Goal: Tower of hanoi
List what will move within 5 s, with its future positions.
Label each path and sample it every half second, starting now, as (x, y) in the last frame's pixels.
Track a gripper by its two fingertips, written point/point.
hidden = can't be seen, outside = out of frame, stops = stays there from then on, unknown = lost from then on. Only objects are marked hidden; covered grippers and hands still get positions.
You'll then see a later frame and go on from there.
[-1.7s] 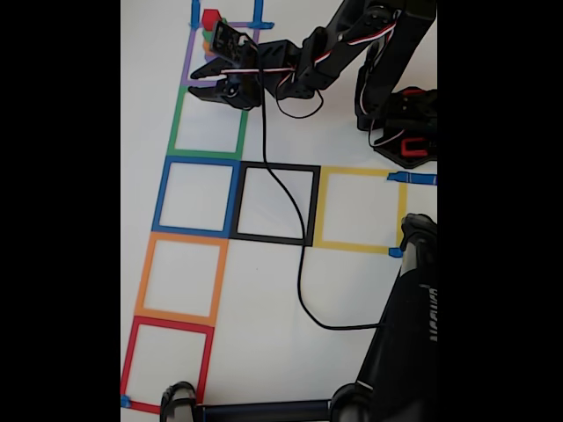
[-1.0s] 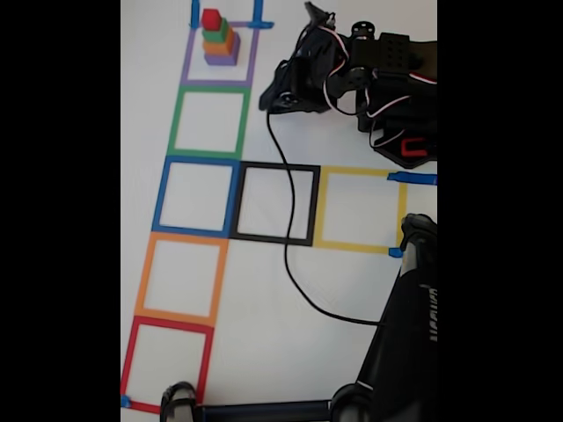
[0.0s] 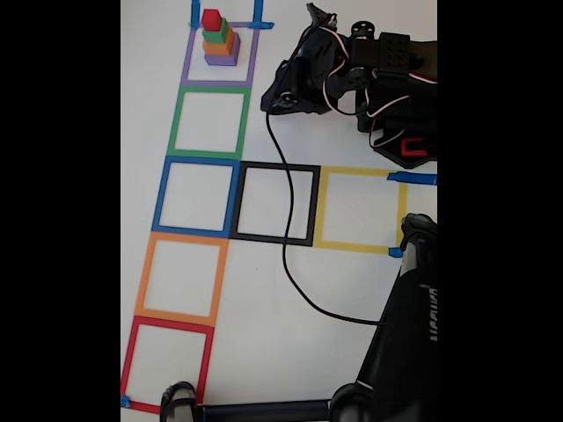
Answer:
black robot gripper: (264, 99)/(263, 109) (262, 101)/(261, 110) (257, 92)/(255, 100) (235, 37)/(231, 42) (216, 0)/(210, 1) (207, 0)/(198, 1) (204, 0)/(191, 5) (205, 0)/(184, 23) (215, 0)/(193, 28) (219, 2)/(195, 42) (215, 6)/(191, 48)

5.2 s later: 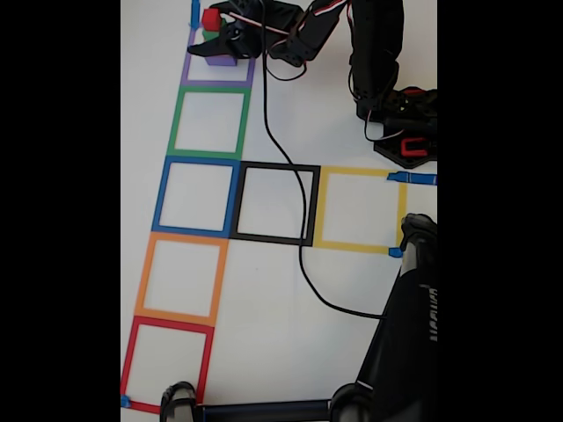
small red cube: (211, 19) (211, 19) (210, 20) (208, 20) (201, 17) hidden hidden hidden (220, 77) (218, 84) (216, 92)
black robot gripper: (211, 8)/(188, 50) (211, 9)/(192, 36) (210, 10)/(198, 27) (208, 9)/(196, 27) (200, 7)/(187, 25) outside outside outside (218, 71)/(212, 91) (216, 77)/(209, 97) (213, 83)/(206, 103)

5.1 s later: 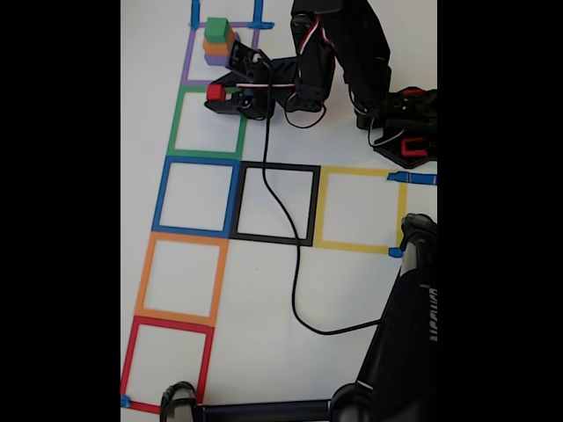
small red cube: (216, 93) (215, 106) (214, 110) stops
black robot gripper: (212, 84)/(206, 104) (212, 97)/(206, 116) (211, 101)/(204, 122) (207, 97)/(200, 122) (195, 86)/(190, 113) (198, 46)/(196, 57) outside outside (231, 0)/(212, 33) (220, 0)/(197, 32) (229, 0)/(204, 38)

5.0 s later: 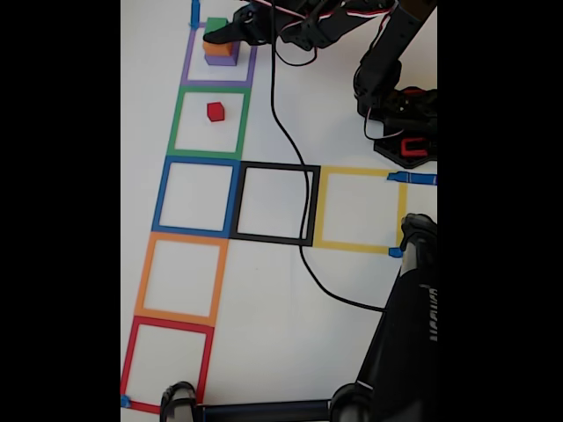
green cube: (216, 31) (216, 31) (216, 31) (216, 30) (216, 30) (216, 30) (205, 26) (197, 17) (223, 37) (239, 63) (218, 111)
black robot gripper: (229, 0)/(204, 38) (225, 8)/(201, 52) (223, 15)/(201, 59) (221, 16)/(202, 52) (220, 17)/(204, 46) (218, 18)/(205, 40) (207, 14)/(194, 37) (201, 9)/(189, 33) (224, 30)/(218, 56) (237, 56)/(238, 84) (214, 101)/(216, 129)

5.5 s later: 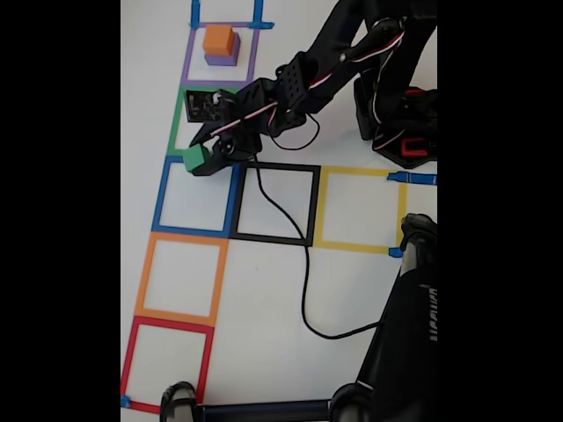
green cube: (196, 158) (204, 174) (205, 180) stops
black robot gripper: (191, 146)/(194, 173) (197, 161)/(202, 189) (199, 166)/(204, 194) (194, 168)/(202, 199) (189, 169)/(199, 206) (192, 117)/(196, 138) (214, 62)/(213, 79) (243, 38)/(236, 71) (239, 60)/(229, 103) (235, 72)/(226, 114) (228, 82)/(220, 123)

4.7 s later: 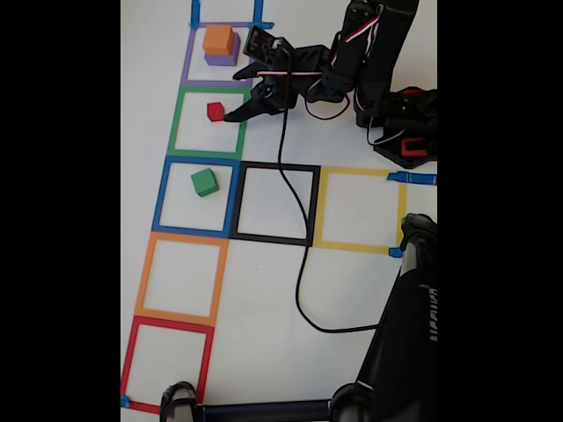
small red cube: (216, 112) (216, 112) (216, 112) (215, 112) (214, 113) (214, 113) (213, 113) (208, 108) (198, 94) (212, 76) (239, 63)
black robot gripper: (234, 77)/(225, 119) (224, 85)/(216, 127) (216, 93)/(210, 134) (214, 99)/(209, 140) (214, 101)/(210, 139) (213, 102)/(209, 133) (213, 103)/(208, 126) (207, 98)/(203, 118) (197, 84)/(194, 106) (211, 66)/(211, 92) (237, 54)/(239, 83)

